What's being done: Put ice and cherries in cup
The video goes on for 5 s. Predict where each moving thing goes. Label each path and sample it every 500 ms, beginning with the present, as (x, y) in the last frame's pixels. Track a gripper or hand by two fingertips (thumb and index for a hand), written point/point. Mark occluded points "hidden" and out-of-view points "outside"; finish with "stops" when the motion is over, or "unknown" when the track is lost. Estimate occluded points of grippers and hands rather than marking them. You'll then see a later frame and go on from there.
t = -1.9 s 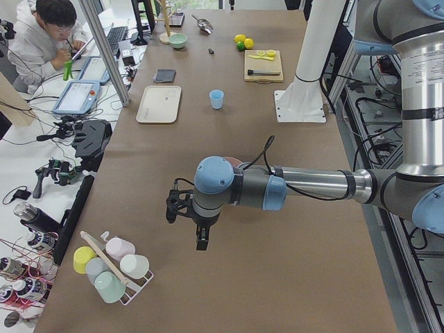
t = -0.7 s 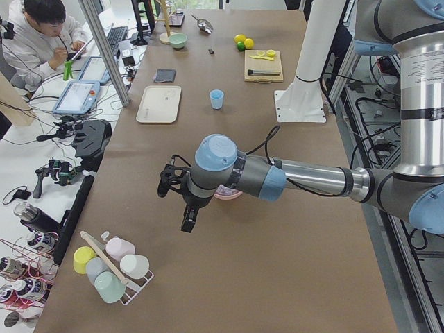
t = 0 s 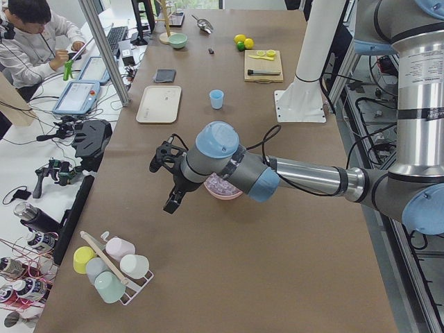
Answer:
hand on the left: (66, 51)/(69, 54) (55, 61)/(59, 64) (45, 70)/(49, 73) (39, 71)/(45, 75) (39, 71)/(44, 75) (40, 73)/(45, 76) stops
hand on the right: (72, 46)/(76, 51) (62, 52)/(65, 55) (51, 57)/(55, 60) stops
robot's left gripper: (167, 208)/(179, 184) (176, 169)/(187, 149) (202, 167)/(210, 149) (215, 178)/(222, 163) (216, 176)/(221, 166) (215, 173)/(219, 164) (214, 175)/(219, 167) (217, 170)/(219, 166) (208, 145)/(210, 140) (206, 112)/(207, 108) (215, 92)/(215, 88)

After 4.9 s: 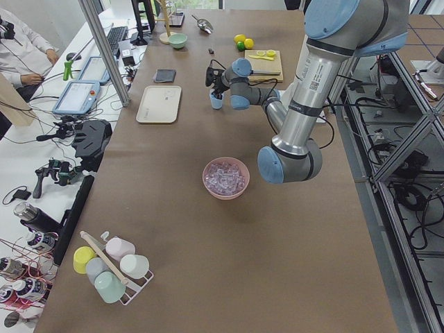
robot's left gripper: (212, 95)/(213, 91) (216, 94)/(216, 90) (217, 94)/(217, 89) (218, 99)/(219, 85) (220, 113)/(224, 98) (222, 147)/(229, 133) (227, 182)/(236, 167) (225, 189)/(237, 177) (217, 189)/(234, 183) (210, 188)/(228, 185) (213, 186)/(231, 184)

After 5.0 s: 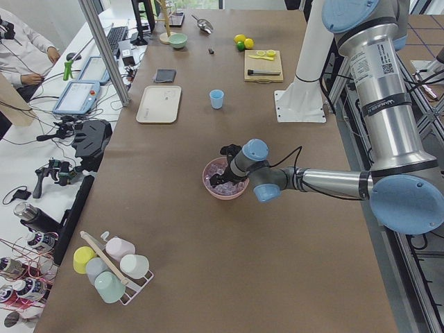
robot's left gripper: (213, 186)/(231, 185) (219, 192)/(237, 191) (220, 191)/(239, 190) (217, 189)/(234, 188) (217, 190)/(231, 189) (219, 189)/(229, 189) (219, 185)/(229, 183) (220, 180)/(231, 177) (217, 160)/(226, 153) (207, 126)/(212, 116) (212, 102)/(215, 93)

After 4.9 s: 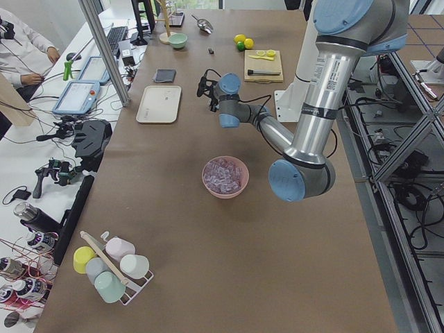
robot's left gripper: (211, 106)/(214, 97) (213, 94)/(214, 86) (213, 93)/(215, 84) (214, 92)/(215, 84) (214, 94)/(216, 82) (214, 94)/(216, 79) (212, 97)/(216, 84) (200, 119)/(206, 106) (183, 152)/(194, 137) (181, 158)/(192, 143) (179, 157)/(191, 142)
robot's right gripper: outside outside outside outside outside outside (216, 3)/outside (207, 21)/(211, 15) (209, 34)/(210, 27) (206, 42)/(208, 35) (207, 46)/(210, 42)

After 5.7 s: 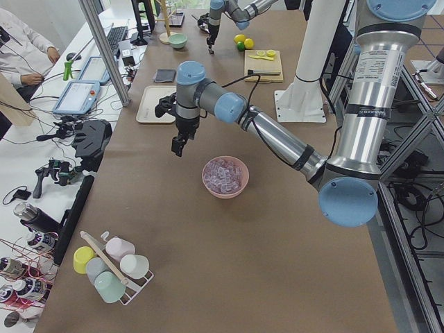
dark cherries: (211, 51) (209, 51) (208, 51) (206, 52) (204, 58) (202, 62) hidden hidden hidden hidden hidden
robot's left gripper: (179, 156)/(191, 140) (179, 155)/(191, 140) (179, 155)/(191, 140) (179, 156)/(191, 141) (179, 156)/(191, 141) (179, 155)/(191, 140) (178, 154)/(190, 139) (178, 154)/(190, 138) (178, 157)/(190, 141) (181, 194)/(190, 174) (193, 244)/(199, 218)
robot's right gripper: (210, 50)/(213, 47) (211, 51)/(213, 49) (212, 51)/(212, 50) (207, 51)/(207, 51) (201, 55)/(201, 55) (206, 69)/(206, 69) (215, 83)/(215, 83) (217, 90)/(217, 90) (218, 92)/(222, 86) (211, 77)/(216, 70) (199, 50)/(201, 43)

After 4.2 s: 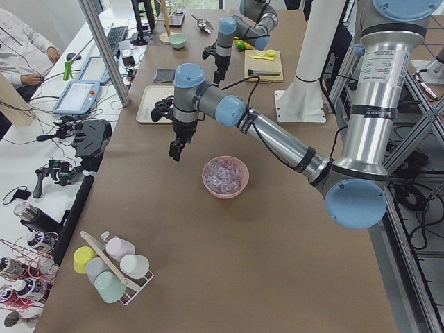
robot's left gripper: (177, 161)/(188, 145) (182, 212)/(189, 191) (201, 250)/(205, 223) (210, 255)/(209, 228) (204, 246)/(202, 220) (206, 245)/(204, 220) (206, 246)/(204, 221) (207, 246)/(206, 222) (206, 241)/(205, 218) (206, 242)/(210, 218) (206, 242)/(210, 218)
robot's right gripper: (217, 89)/(222, 82) (207, 70)/(211, 62) (197, 41)/(199, 34) (204, 21)/(204, 13) (217, 7)/outside (226, 5)/outside stops

